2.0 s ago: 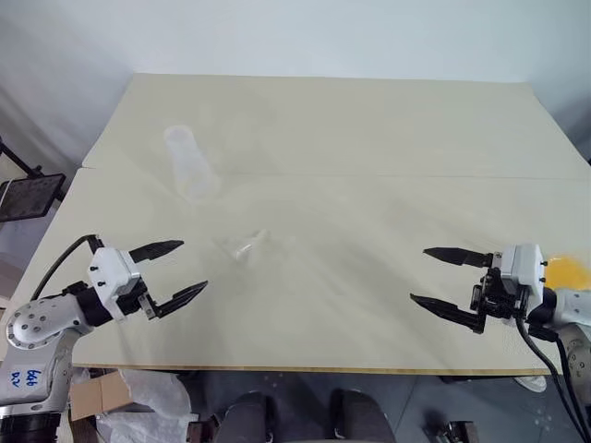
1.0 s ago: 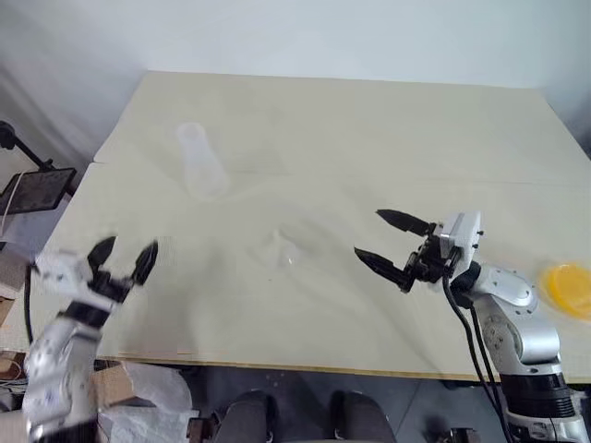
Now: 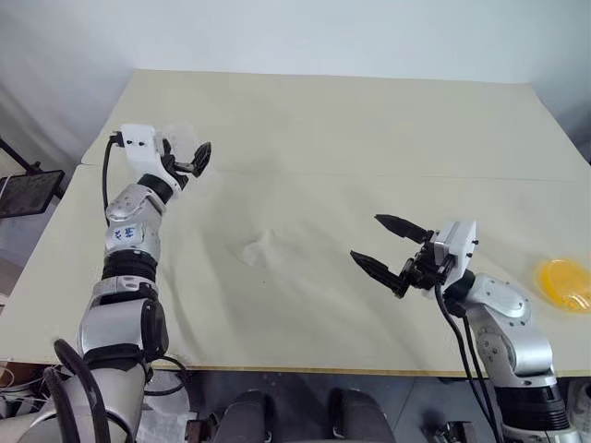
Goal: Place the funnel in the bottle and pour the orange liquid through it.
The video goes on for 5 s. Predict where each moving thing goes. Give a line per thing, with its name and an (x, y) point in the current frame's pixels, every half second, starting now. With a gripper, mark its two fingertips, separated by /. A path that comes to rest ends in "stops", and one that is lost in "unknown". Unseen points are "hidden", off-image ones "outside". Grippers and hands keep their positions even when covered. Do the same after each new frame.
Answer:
frosted plastic conical bottle: (191, 165) (201, 151) (320, 208) (353, 230) stops
small clear funnel: (259, 249) (259, 249) (251, 248) (249, 246) (250, 246) (245, 246) (239, 241) (259, 248) (253, 246) (261, 244) (277, 219)
left gripper: (165, 138)/(210, 142) (184, 117)/(217, 123) (329, 172)/(344, 199) (373, 194)/(383, 231) (365, 185)/(376, 227) (310, 148)/(326, 189) (173, 241)/(198, 269) (171, 258)/(199, 285) (240, 233)/(268, 255) (254, 233)/(262, 240) (270, 212)/(274, 214)
right gripper: (374, 216)/(350, 251) (378, 224)/(352, 259) (441, 253)/(405, 286) (457, 262)/(416, 295) (453, 251)/(410, 283) (440, 236)/(403, 272) (382, 245)/(371, 297) (380, 246)/(368, 296) (386, 252)/(371, 299) (400, 248)/(378, 290) (429, 232)/(396, 267)

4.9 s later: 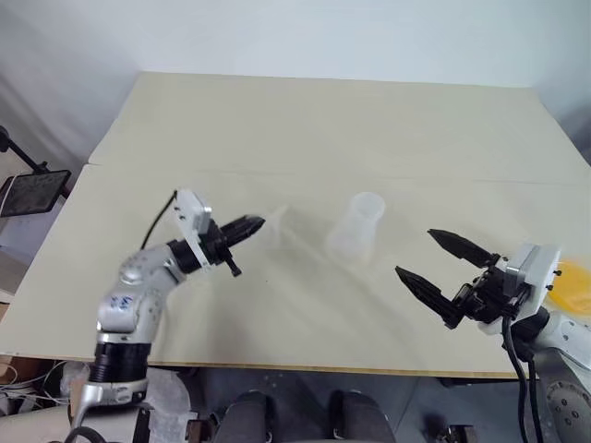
small clear funnel: (269, 225) (309, 196) (341, 178) (340, 193) (370, 193) (366, 197) stops
left gripper: (260, 218)/(265, 220) (308, 190)/(312, 193) (344, 171)/(349, 176) (345, 186)/(350, 194) (372, 166)/(378, 193) (344, 157)/(350, 197) (249, 188)/(266, 227) (259, 217)/(273, 259) (269, 223)/(283, 265) (280, 225)/(293, 269) (279, 224)/(293, 268)
right gripper: (428, 231)/(395, 267) (436, 236)/(398, 267) (443, 241)/(400, 267) (446, 237)/(401, 265) (444, 239)/(398, 265) (449, 230)/(403, 257) (470, 225)/(426, 252) (543, 246)/(489, 261) outside outside outside

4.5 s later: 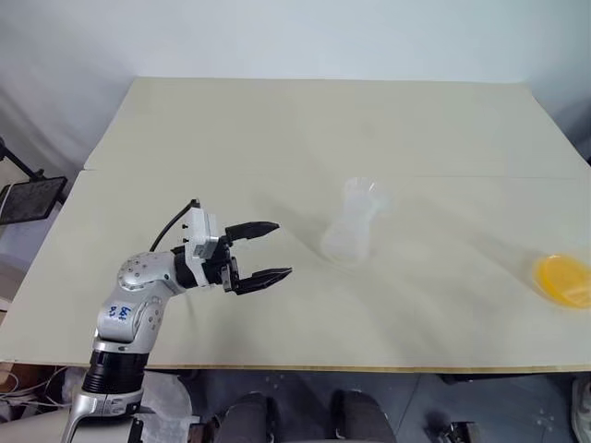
large clear conical flask: (582, 269) (582, 269) (582, 269) (580, 263) (553, 226) (482, 193) (451, 175) (455, 154) (455, 143) (454, 132) (454, 131)
left gripper: (280, 225)/(293, 269) (279, 224)/(293, 268) (279, 224)/(294, 268) (279, 223)/(295, 268) (277, 226)/(294, 269) (284, 228)/(300, 271) (288, 226)/(307, 270) (294, 225)/(312, 269) (297, 221)/(317, 265) (298, 218)/(319, 261) (299, 218)/(320, 261)
right gripper: outside outside outside outside (589, 151)/(544, 179) (501, 145)/(453, 172) (435, 138)/(405, 176) (422, 125)/(408, 170) (413, 123)/(405, 168) (403, 124)/(400, 167) (401, 124)/(398, 167)

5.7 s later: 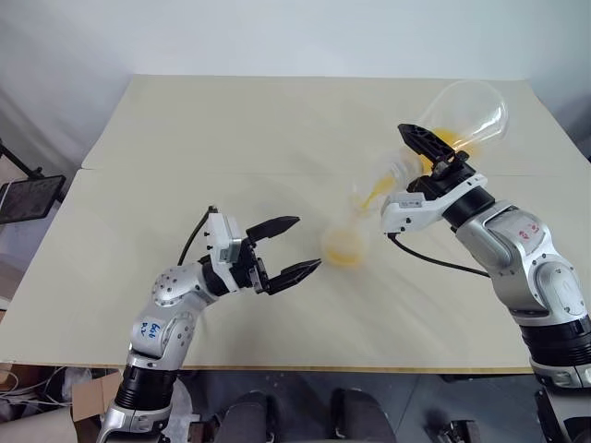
large clear conical flask: (452, 129) (455, 125) (457, 121) (457, 118) (458, 116) (460, 113) (458, 114) (455, 117) (452, 119) (528, 148) (561, 218)
left gripper: (300, 218)/(321, 260) (301, 218)/(324, 259) (303, 218)/(326, 260) (303, 218)/(325, 260) (303, 217)/(326, 258) (303, 215)/(327, 257) (304, 215)/(328, 256) (305, 215)/(329, 257) (306, 216)/(330, 258) (307, 214)/(330, 257) (311, 212)/(332, 255)
right gripper: (398, 126)/(396, 168) (399, 122)/(397, 164) (399, 119)/(398, 162) (398, 119)/(397, 162) (399, 117)/(398, 159) (400, 114)/(400, 157) (400, 112)/(399, 155) (400, 111)/(398, 154) (401, 109)/(397, 152) (540, 89)/(495, 120) (589, 152)/(575, 171)

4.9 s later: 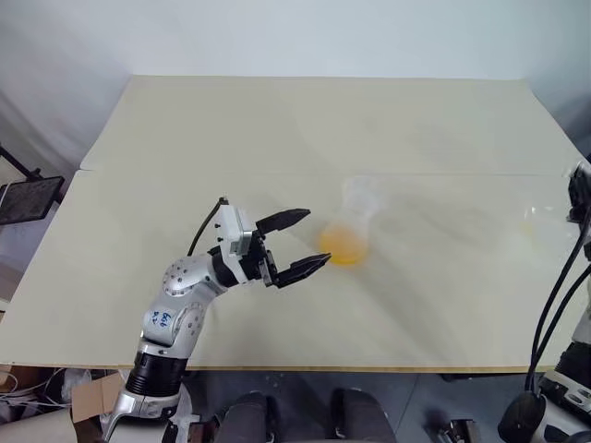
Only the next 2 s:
large clear conical flask: (562, 215) (553, 228) stops
left gripper: (310, 211)/(331, 255) (313, 213)/(333, 256) (299, 218)/(318, 260) (281, 225)/(298, 266) (256, 239)/(272, 279)
right gripper: (589, 148)/(578, 166) (589, 171)/(561, 189) (559, 179)/(525, 204) (519, 192)/(482, 225) (445, 244)/(423, 292)

